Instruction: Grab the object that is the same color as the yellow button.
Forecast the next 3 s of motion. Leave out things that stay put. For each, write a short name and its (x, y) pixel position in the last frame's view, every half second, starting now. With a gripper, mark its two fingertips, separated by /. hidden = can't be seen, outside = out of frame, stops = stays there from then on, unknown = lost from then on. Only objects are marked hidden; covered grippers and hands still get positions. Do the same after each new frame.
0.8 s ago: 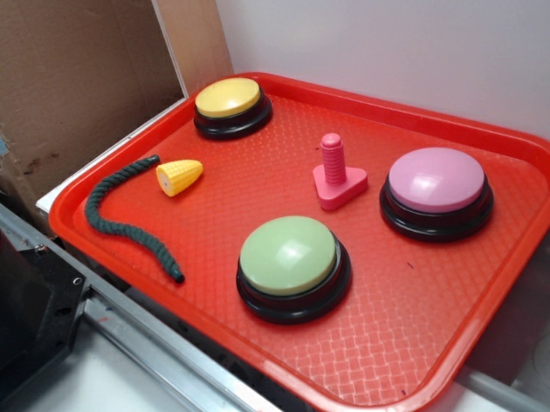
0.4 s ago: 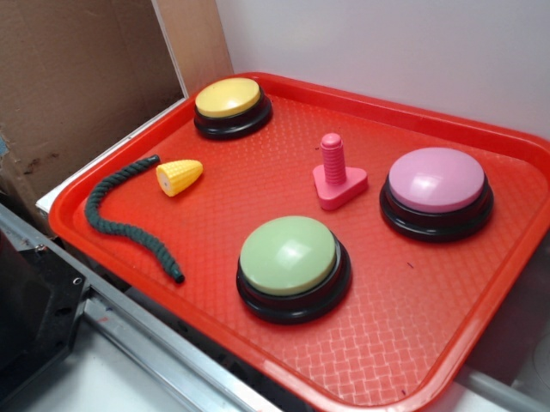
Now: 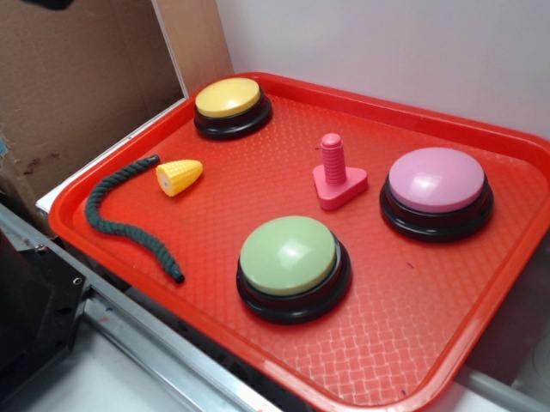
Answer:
robot's right gripper: outside/(58, 2) (111, 23)/(155, 47) (107, 78)/(143, 97) (125, 125)/(156, 141) (160, 159)/(188, 179) (163, 177)/(192, 199) (170, 189)/(192, 207)

